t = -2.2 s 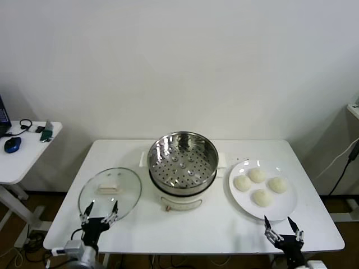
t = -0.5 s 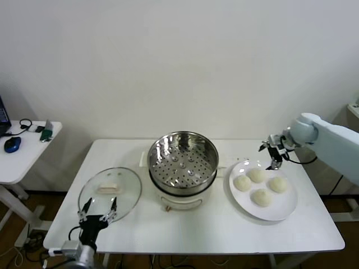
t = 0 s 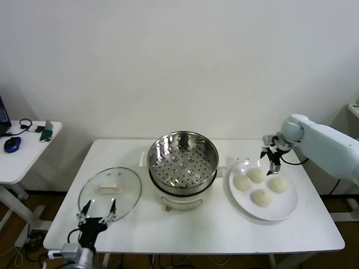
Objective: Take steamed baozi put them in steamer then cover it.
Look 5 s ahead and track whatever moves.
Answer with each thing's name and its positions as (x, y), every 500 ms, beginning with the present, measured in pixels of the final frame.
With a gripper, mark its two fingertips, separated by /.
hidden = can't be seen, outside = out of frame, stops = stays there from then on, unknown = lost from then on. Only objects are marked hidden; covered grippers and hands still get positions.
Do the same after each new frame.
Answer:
white baozi: (256, 175) (256, 175) (256, 175) (255, 174) (253, 165) (233, 146) (204, 133) (186, 146) (183, 149) (181, 151) (181, 151)
robot's right gripper: (262, 161)/(267, 178) (260, 166)/(264, 183) (257, 167)/(260, 182) (255, 166)/(259, 181) (254, 161)/(259, 174) (231, 129)/(241, 141) (190, 131)/(206, 139) (179, 146)/(194, 150) (177, 149)/(192, 153) (175, 144)/(193, 150) (209, 122)/(224, 137)

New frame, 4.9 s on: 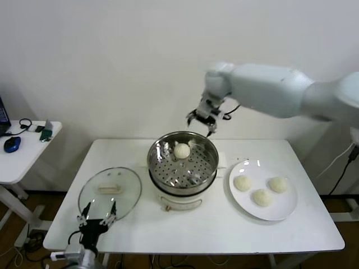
white baozi: (242, 183) (242, 183) (242, 183) (242, 182) (241, 182) (240, 177) (234, 154) (195, 142) (174, 155) (165, 162) (164, 163)
robot's right gripper: (197, 124)/(214, 137) (245, 139)/(254, 158) (249, 164)/(255, 183) (245, 173)/(249, 191) (243, 176)/(247, 193) (243, 174)/(246, 187) (235, 142)/(238, 157) (190, 136)/(194, 152) (169, 154)/(175, 168) (164, 154)/(170, 170) (169, 148)/(177, 166)

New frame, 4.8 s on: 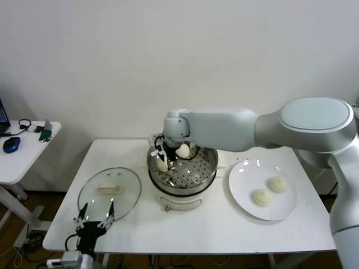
white baozi: (262, 197) (262, 197) (262, 197) (261, 197) (261, 197) (260, 197) (260, 188) (240, 152) (217, 142) (200, 159) (183, 176)
robot's right gripper: (164, 152)/(171, 171) (200, 137)/(207, 156) (265, 158)/(272, 178) (271, 183)/(277, 203) (262, 186)/(267, 205) (261, 188)/(265, 206) (260, 188)/(265, 202) (241, 139)/(251, 152) (187, 141)/(204, 149) (180, 171)/(197, 175) (175, 179)/(193, 183)

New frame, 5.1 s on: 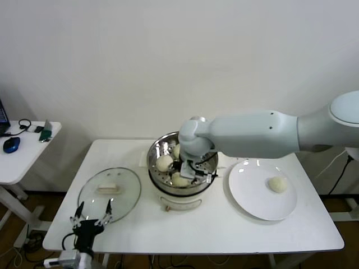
white baozi: (278, 184) (278, 184) (278, 184) (278, 184) (278, 184) (276, 184) (275, 181) (269, 171) (242, 164) (215, 157) (202, 156)
robot's right gripper: (173, 177)/(193, 183) (195, 152)/(215, 163) (252, 146)/(264, 165) (271, 164)/(280, 183) (274, 173)/(281, 191) (277, 176)/(283, 194) (277, 177)/(282, 191) (272, 158)/(277, 173) (233, 123)/(240, 138) (204, 140)/(211, 155) (201, 155)/(206, 170)

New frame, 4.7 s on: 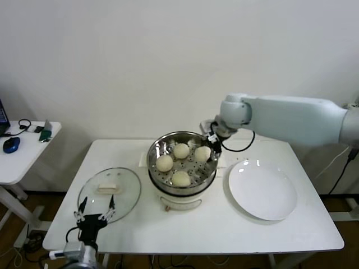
white baozi: (204, 154) (202, 158) (200, 162) stops
robot's left gripper: (86, 199)/(112, 197) (87, 199)/(112, 197) (86, 199)/(111, 197) (89, 194)/(114, 193) (89, 191)/(114, 192) (82, 187)/(108, 191) (76, 179)/(98, 188) (96, 186)/(106, 197) (100, 183)/(107, 194) (99, 179)/(105, 191) (101, 176)/(106, 187)
robot's right gripper: (203, 148)/(209, 164) (200, 154)/(206, 172) (202, 140)/(207, 161) (219, 94)/(209, 112) (264, 108)/(245, 116) (295, 173)/(274, 175) (297, 198)/(275, 199) stops

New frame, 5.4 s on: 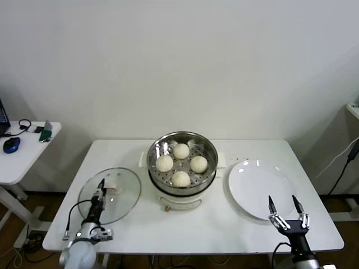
glass lid with white handle: (109, 195) (107, 195) (97, 176) (102, 153) (141, 144) (174, 148) (187, 154) (185, 156) (183, 159) stops
robot's left gripper: (103, 180)/(105, 187) (105, 182)/(105, 183) (90, 166)/(91, 167) (86, 135)/(87, 137) (129, 125)/(130, 127) (168, 130)/(169, 131) (180, 136)/(181, 138) (178, 142)/(178, 144) (179, 142)/(179, 144) (178, 143)/(178, 145) (180, 138)/(181, 145)
robot's right gripper: (295, 197)/(271, 197) (294, 196)/(270, 196) (290, 202)/(267, 202) (286, 204)/(263, 204) (285, 203)/(262, 203) (287, 203)/(264, 203) (287, 204)/(264, 203) (287, 204)/(264, 203) (287, 204)/(264, 204) (285, 204)/(262, 204) (283, 203)/(261, 203)

